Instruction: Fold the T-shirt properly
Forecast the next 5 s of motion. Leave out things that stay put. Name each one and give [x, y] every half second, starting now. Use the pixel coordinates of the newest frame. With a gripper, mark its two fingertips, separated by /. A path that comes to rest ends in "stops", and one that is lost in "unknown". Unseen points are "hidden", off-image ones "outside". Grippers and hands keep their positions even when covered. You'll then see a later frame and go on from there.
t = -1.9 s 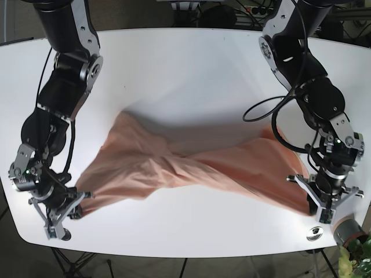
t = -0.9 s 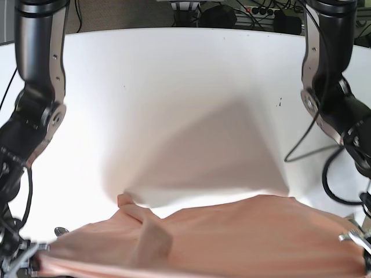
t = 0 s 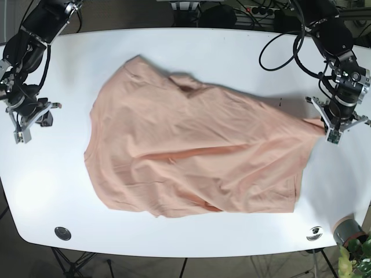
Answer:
peach T-shirt: [194, 147] [200, 136] [200, 136] [200, 136] [200, 135] [201, 133] [201, 131] [199, 147] [201, 173] [207, 207] [203, 239]
robot's left gripper: [328, 134]/[327, 134] [317, 103]/[316, 103] [323, 102]/[322, 101] [325, 105]/[324, 105] [324, 105]/[323, 105] [326, 109]/[325, 109] [341, 107]/[340, 106] [321, 151]/[320, 151] [321, 206]/[320, 206] [328, 259]/[328, 259] outside
robot's right gripper: [51, 123]/[50, 123] [73, 100]/[66, 100] [104, 76]/[87, 76] [132, 59]/[116, 61] [158, 66]/[143, 66] [146, 65]/[145, 65] [115, 75]/[113, 75] [95, 128]/[94, 129] [76, 184]/[74, 184] [74, 244]/[72, 244] outside

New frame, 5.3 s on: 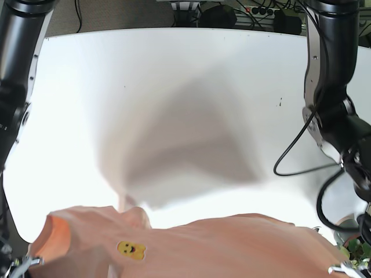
peach T-shirt: [191, 250] [187, 206] [183, 161] [188, 141] [194, 123] [196, 118] [198, 111] [198, 120] [195, 140] [201, 173] [210, 212]
robot's left gripper: outside [327, 230]/[325, 229] [323, 153]/[322, 152] [328, 93]/[327, 93] [334, 72]/[333, 72] [333, 69]/[332, 68] [339, 60]/[338, 60] [334, 117]/[333, 117] [320, 170]/[319, 170] [319, 218]/[318, 218] [345, 276]/[344, 275]
robot's right gripper: outside [51, 200]/[49, 200] [74, 131]/[72, 132] [83, 90]/[81, 90] [91, 70]/[90, 71] [94, 59]/[92, 60] [91, 51]/[90, 51] [83, 91]/[81, 92] [73, 142]/[71, 142] [59, 192]/[58, 193] [56, 251]/[54, 252]

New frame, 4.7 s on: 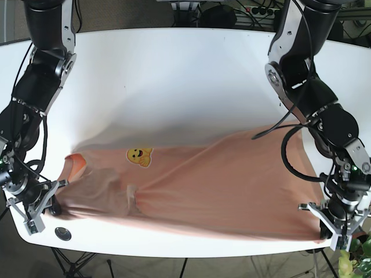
peach T-shirt: [204, 187] [212, 226] [208, 244] [193, 203] [187, 158] [188, 133] [188, 126] [189, 131] [190, 136] stops
robot's left gripper: [327, 240]/[326, 240] outside outside [349, 219]/[348, 218] [342, 142]/[341, 142] [338, 78]/[337, 78] [336, 74]/[335, 74] [340, 101]/[339, 101] [339, 116]/[338, 116] [327, 133]/[324, 133] [339, 134]/[327, 132]
robot's right gripper: [56, 212]/[55, 213] outside outside [41, 199]/[39, 200] [58, 129]/[57, 130] [70, 80]/[69, 80] [74, 65]/[72, 66] [73, 84]/[71, 84] [84, 103]/[83, 103] [86, 112]/[66, 114] [101, 80]/[80, 83]

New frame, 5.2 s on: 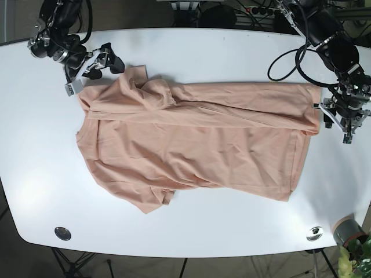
peach T-shirt: [192, 137] [192, 137] [192, 137] [193, 137] [194, 138] [196, 137] [198, 136] [198, 136] [198, 136] [199, 132] [199, 126]
robot's left gripper: [340, 129]/[328, 127] [327, 124]/[316, 122] [305, 115]/[294, 114] [306, 114]/[295, 112] [309, 113]/[298, 112] [310, 112]/[299, 110] [314, 112]/[303, 110] [321, 120]/[309, 117] [324, 108]/[313, 105] [327, 100]/[316, 98] [324, 100]/[317, 99]
robot's right gripper: [119, 72]/[99, 76] [133, 73]/[116, 77] [137, 76]/[128, 79] [123, 82]/[123, 82] [109, 110]/[108, 111] [108, 131]/[107, 132] [110, 150]/[103, 153] [93, 120]/[74, 127] [98, 93]/[80, 99] [101, 94]/[84, 98] [95, 95]/[93, 95]

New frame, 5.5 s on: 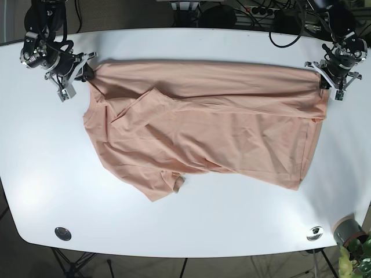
peach T-shirt: [200, 120] [203, 107] [206, 96] [206, 96] [206, 96] [206, 96] [206, 96] [206, 96] [206, 96] [206, 100] [206, 103]
robot's left gripper: [323, 80]/[321, 80] [336, 58]/[330, 57] [345, 69]/[332, 67] [344, 96]/[331, 94] [345, 101]/[333, 99] [344, 110]/[331, 108] [350, 144]/[332, 145] [331, 162]/[310, 164] [318, 158]/[298, 160] [301, 158]/[300, 158] [313, 165]/[312, 165]
robot's right gripper: [92, 76]/[90, 77] [88, 57]/[86, 58] [96, 70]/[75, 79] [89, 118]/[68, 124] [106, 151]/[88, 156] [128, 151]/[109, 156] [127, 150]/[118, 152] [124, 151]/[123, 151] [124, 149]/[122, 149] [128, 151]/[127, 152] [112, 166]/[110, 167]

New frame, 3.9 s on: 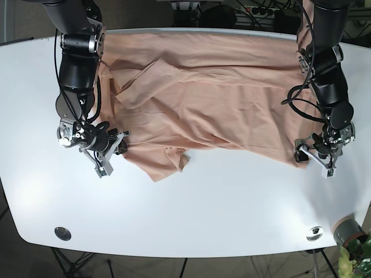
peach T-shirt: [206, 96] [206, 99] [206, 102] [206, 102] [207, 100] [208, 99] [207, 107] [206, 115] [205, 112] [203, 102] [202, 96]
robot's left gripper: [319, 158]/[299, 160] [302, 159]/[301, 159] [309, 161]/[309, 161] [316, 156]/[316, 156] [322, 151]/[322, 151] [320, 149]/[320, 149] [320, 149]/[320, 149] [324, 164]/[323, 164] [321, 150]/[320, 150] [316, 120]/[315, 120] [314, 105]/[313, 105]
robot's right gripper: [124, 149]/[122, 150] [128, 150]/[127, 150] [116, 168]/[114, 168] [101, 162]/[99, 163] [121, 168]/[100, 172] [135, 167]/[116, 169] [132, 166]/[131, 166] [114, 177]/[112, 178] [100, 161]/[99, 162] [107, 125]/[106, 125] [110, 113]/[104, 115]

